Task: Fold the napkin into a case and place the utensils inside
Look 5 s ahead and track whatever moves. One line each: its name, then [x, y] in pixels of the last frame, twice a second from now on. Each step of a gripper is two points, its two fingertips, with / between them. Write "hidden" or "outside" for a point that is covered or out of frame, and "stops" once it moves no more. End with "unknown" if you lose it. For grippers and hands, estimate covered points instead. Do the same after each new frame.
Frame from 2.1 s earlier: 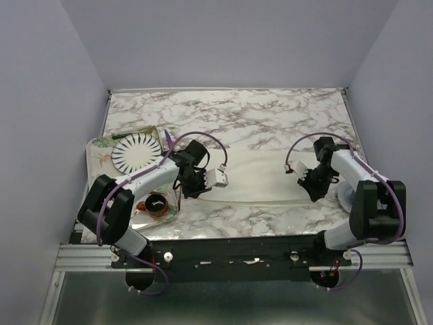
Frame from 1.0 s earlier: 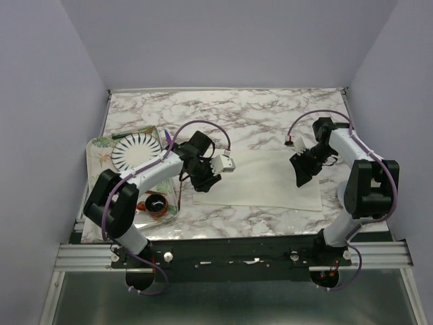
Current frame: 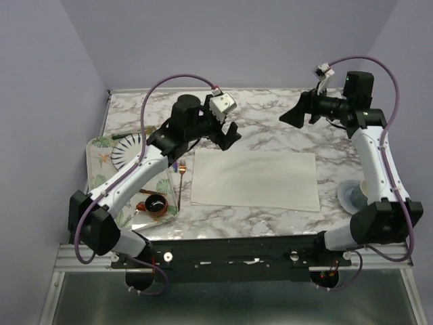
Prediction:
robot's left gripper: [226, 117]/[240, 135] [246, 151]/[257, 149] [243, 155]/[252, 148] [222, 148]/[229, 139] [218, 147]/[225, 140] [216, 147]/[224, 140] [215, 146]/[223, 140] [253, 142]/[262, 140] [256, 150]/[266, 145] [245, 147]/[253, 140] [221, 144]/[230, 138]
robot's right gripper: [280, 118]/[293, 110] [256, 146]/[263, 153] [255, 149]/[261, 160] [260, 148]/[265, 161] [272, 144]/[276, 158] [286, 140]/[289, 155] [293, 142]/[295, 156] [290, 140]/[293, 147] [295, 152]/[295, 152] [302, 157]/[302, 157] [304, 157]/[304, 157]

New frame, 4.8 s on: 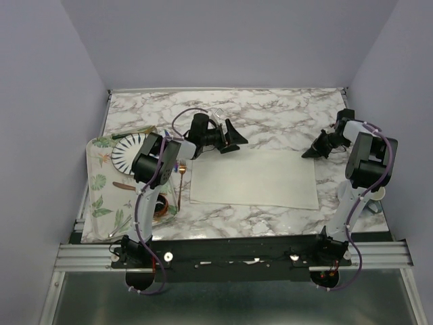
white cloth napkin: [254, 178] [254, 178] [254, 178] [254, 178] [254, 178] [254, 177] [252, 176] [254, 176] [269, 178] [272, 178] [273, 178]
robot's left gripper: [238, 147]/[246, 141] [207, 140]/[217, 135] [186, 128]/[202, 127] [193, 172]/[201, 172] [189, 168]/[200, 169] [192, 172]/[199, 173] [196, 169]/[196, 169] [206, 158]/[206, 158] [254, 168]/[254, 168] [272, 171]/[284, 173] [234, 169]/[245, 172]
robot's right gripper: [304, 157]/[304, 157] [305, 157]/[305, 157] [284, 144]/[290, 147] [291, 164]/[301, 166] [302, 170]/[313, 172] [307, 172]/[318, 174] [308, 172]/[318, 175] [307, 174]/[315, 177] [302, 173]/[310, 177] [300, 171]/[307, 177] [301, 154]/[309, 158]

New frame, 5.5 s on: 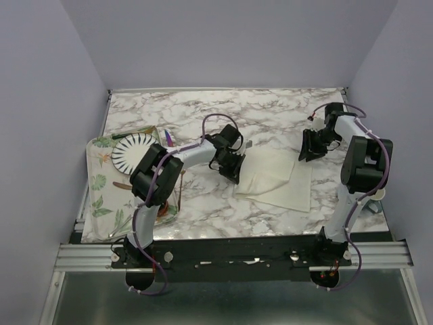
white cloth napkin: [273, 177] [264, 174] [259, 171] [258, 172] [252, 172] [249, 172] stops
robot's left gripper: [238, 182]/[238, 182] [211, 140]/[219, 145] [225, 148]/[230, 153] [215, 169]/[220, 172] [207, 150]/[214, 157] [231, 137]/[237, 146] [228, 147]/[234, 155] [226, 157]/[230, 161] [214, 171]/[215, 174] [205, 169]/[206, 178] [215, 173]/[215, 183]
robot's right gripper: [299, 160]/[306, 161] [277, 188]/[283, 189] [285, 162]/[289, 162] [287, 178]/[291, 177] [276, 181]/[280, 181] [267, 172]/[272, 174] [266, 174]/[270, 175] stops

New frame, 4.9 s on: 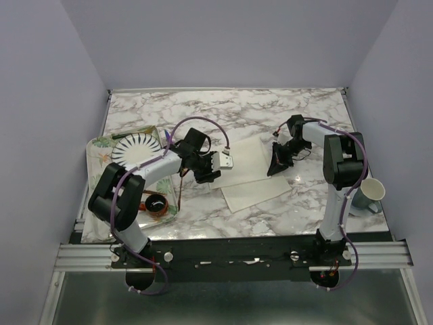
white cloth napkin: [248, 173] [248, 173] [248, 173] [248, 173] [248, 172] [249, 172] [250, 172] [251, 173] [251, 169] [249, 166] [247, 164]
robot's left gripper: [213, 172]/[214, 181] [216, 180]/[216, 190] [215, 178]/[216, 188] [213, 180]/[213, 190] [214, 181]/[215, 190] [216, 184]/[217, 186] [216, 183]/[216, 183] [230, 182]/[230, 182] [229, 194]/[229, 194] [219, 179]/[219, 179] [221, 173]/[221, 173]
robot's right gripper: [268, 175]/[268, 175] [268, 175]/[268, 175] [268, 175]/[268, 175] [268, 174]/[268, 174] [268, 174]/[268, 174] [268, 174]/[268, 174] [267, 169]/[267, 169] [279, 164]/[279, 164] [281, 179]/[281, 179] [273, 175]/[273, 175] [276, 173]/[276, 173]

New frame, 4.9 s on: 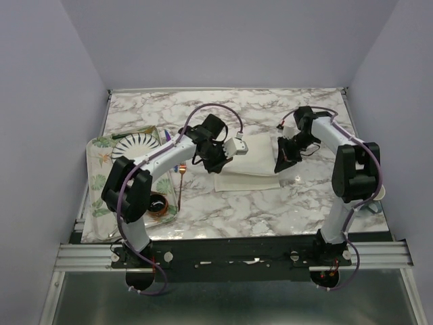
white cloth napkin: [247, 164] [247, 163] [247, 162] [248, 163] [249, 164] [248, 164] [249, 165] [249, 166] [248, 167] [247, 173] [246, 174]
robot's left gripper: [220, 173]/[220, 173] [221, 187]/[221, 187] [222, 181]/[222, 181] [225, 187]/[225, 187] [224, 189]/[224, 189] [225, 184]/[225, 184] [222, 188]/[224, 192] [221, 161]/[225, 168] [222, 180]/[223, 182] [228, 190]/[232, 198] [226, 112]/[241, 131]
robot's right gripper: [276, 172]/[276, 172] [276, 180]/[276, 180] [278, 172]/[278, 172] [280, 182]/[280, 182] [280, 181]/[280, 181] [282, 182]/[282, 182] [280, 184]/[281, 184] [274, 163]/[282, 162] [268, 170]/[273, 170] [270, 171]/[276, 171] [265, 104]/[280, 94]

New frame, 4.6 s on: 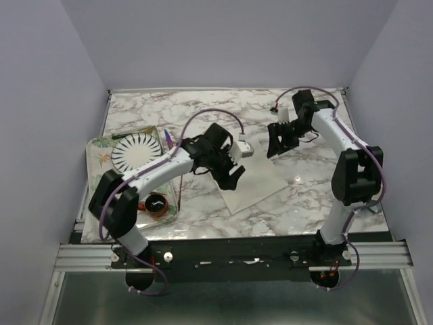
robot's left gripper: [228, 174]/[236, 188] [229, 114]/[243, 129] [231, 149]/[240, 148] [225, 158]/[232, 152] [220, 159]/[227, 153] [227, 160]/[235, 156] [223, 166]/[231, 161] [223, 167]/[232, 163] [223, 168]/[232, 162] [227, 174]/[236, 170] [235, 158]/[245, 155]
robot's right gripper: [267, 156]/[277, 154] [258, 103]/[270, 95] [238, 134]/[244, 140] [231, 142]/[238, 153] [231, 143]/[239, 154] [231, 136]/[237, 147] [237, 139]/[243, 151] [246, 136]/[251, 148] [249, 159]/[253, 172] [248, 149]/[255, 159] [255, 165]/[264, 176]

